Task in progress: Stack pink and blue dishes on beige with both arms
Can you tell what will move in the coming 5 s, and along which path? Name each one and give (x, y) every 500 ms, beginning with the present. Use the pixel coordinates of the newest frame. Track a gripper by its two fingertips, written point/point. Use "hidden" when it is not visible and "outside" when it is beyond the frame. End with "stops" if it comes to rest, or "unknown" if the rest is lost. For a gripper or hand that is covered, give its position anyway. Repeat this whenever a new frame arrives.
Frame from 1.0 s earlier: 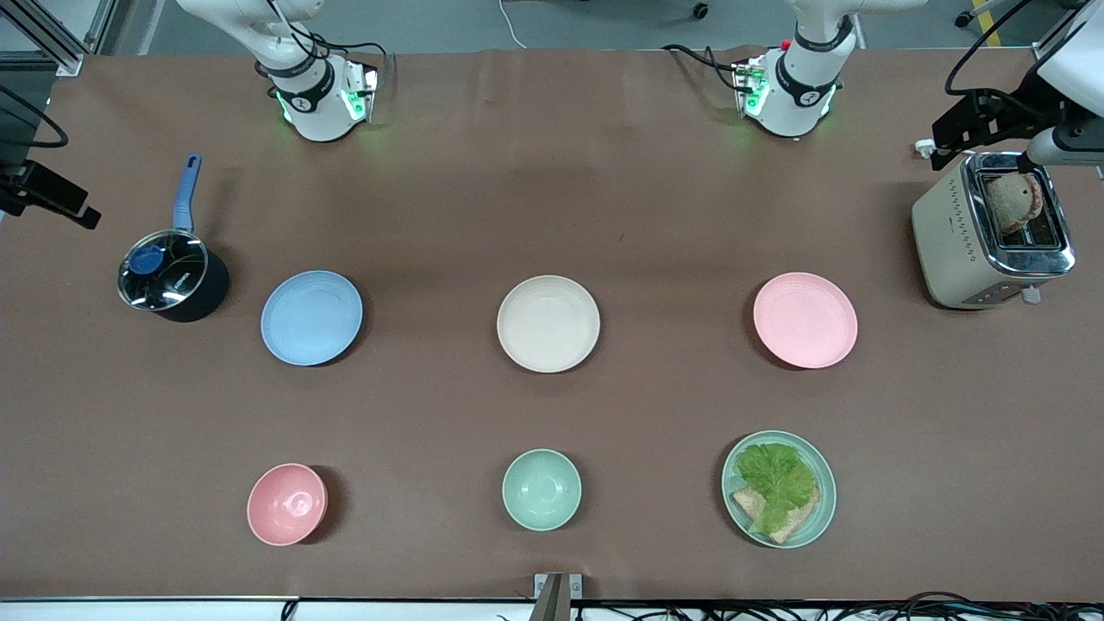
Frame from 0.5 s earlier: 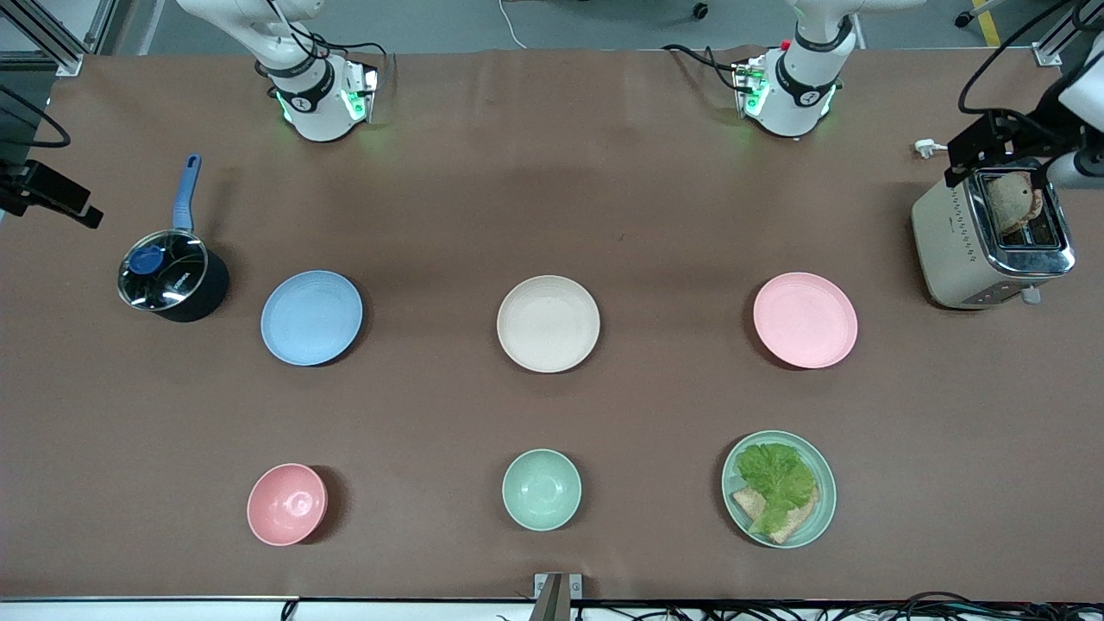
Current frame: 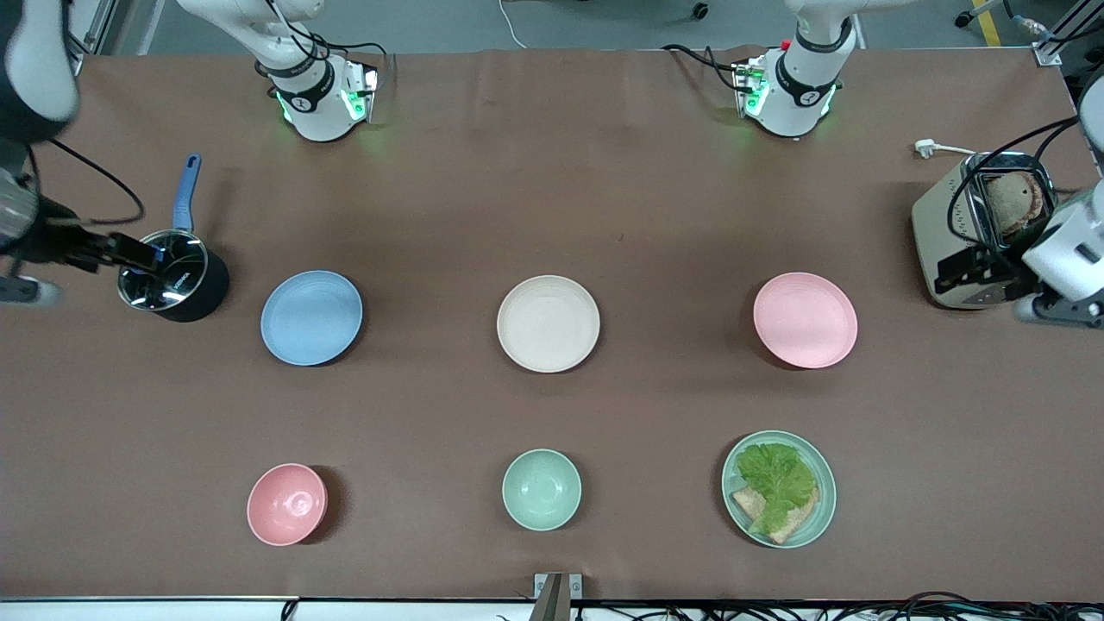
pink plate: (806, 321) (806, 321) (802, 322) (798, 324) (771, 324) (654, 313) (590, 312) (561, 317) (552, 321) stops
blue plate: (312, 317) (312, 317) (312, 317) (312, 317) (321, 316) (272, 323) (295, 336) (367, 352) (447, 331) (536, 304) (563, 307)
robot's left gripper: (938, 290)/(1002, 296) (887, 323)/(932, 336) (853, 331)/(879, 342) (844, 335)/(851, 339) (820, 339)/(822, 340) (701, 311)/(703, 311) (621, 311)/(623, 310) (603, 314)/(609, 314) (631, 340)/(673, 339) (803, 317)/(871, 319) (911, 232)/(993, 239)
robot's right gripper: (102, 269)/(160, 273) (195, 314)/(240, 313) (226, 323)/(258, 315) (256, 327)/(281, 317) (277, 320)/(281, 319) (240, 323)/(241, 323) (227, 331)/(228, 331) (312, 341)/(314, 341) (398, 317)/(399, 317) (485, 291)/(487, 291) (518, 294)/(520, 294)

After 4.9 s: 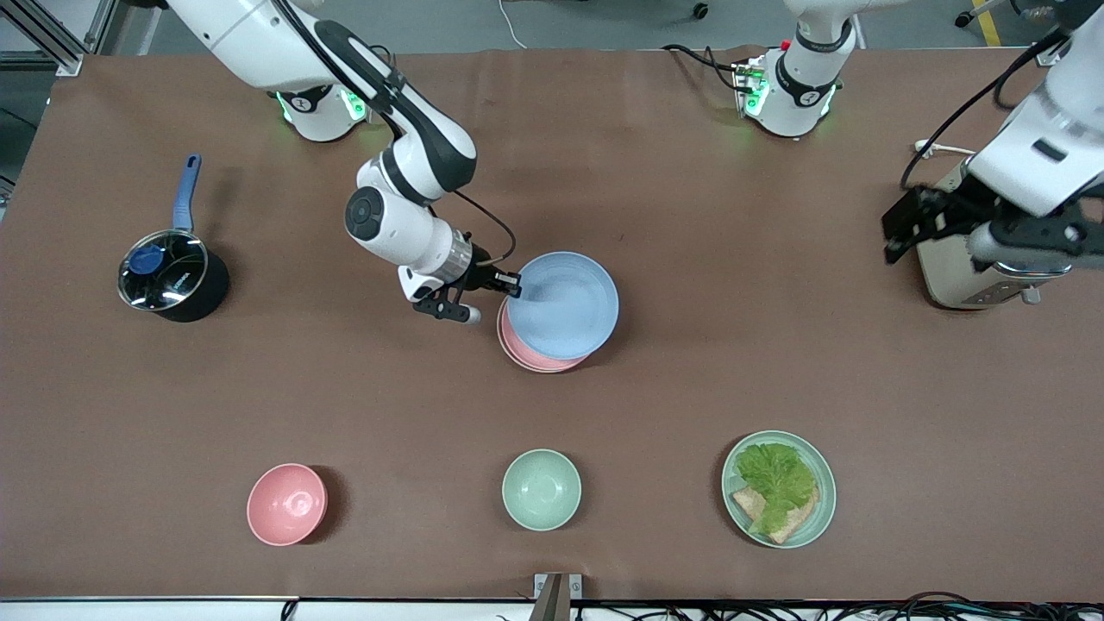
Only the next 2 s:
robot's left gripper: (892, 255)/(973, 263) (956, 203)/(1038, 206) stops
robot's right gripper: (516, 293)/(518, 293) (516, 294)/(521, 295) (494, 301)/(514, 306) (288, 294)/(338, 307) (47, 243)/(110, 258)

